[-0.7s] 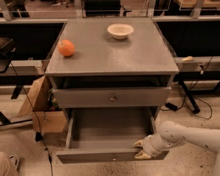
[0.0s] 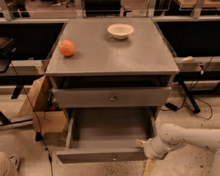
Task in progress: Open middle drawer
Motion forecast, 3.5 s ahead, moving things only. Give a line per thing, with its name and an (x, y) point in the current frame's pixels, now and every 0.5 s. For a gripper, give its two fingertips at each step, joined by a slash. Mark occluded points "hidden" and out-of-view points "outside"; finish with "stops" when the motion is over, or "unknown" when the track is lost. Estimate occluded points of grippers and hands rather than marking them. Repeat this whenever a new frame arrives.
white robot gripper with tan fingers: (136, 141)/(145, 175) (136, 142)/(142, 173) (136, 144)/(140, 171) (136, 148)/(138, 163) (136, 148)/(137, 160) stops

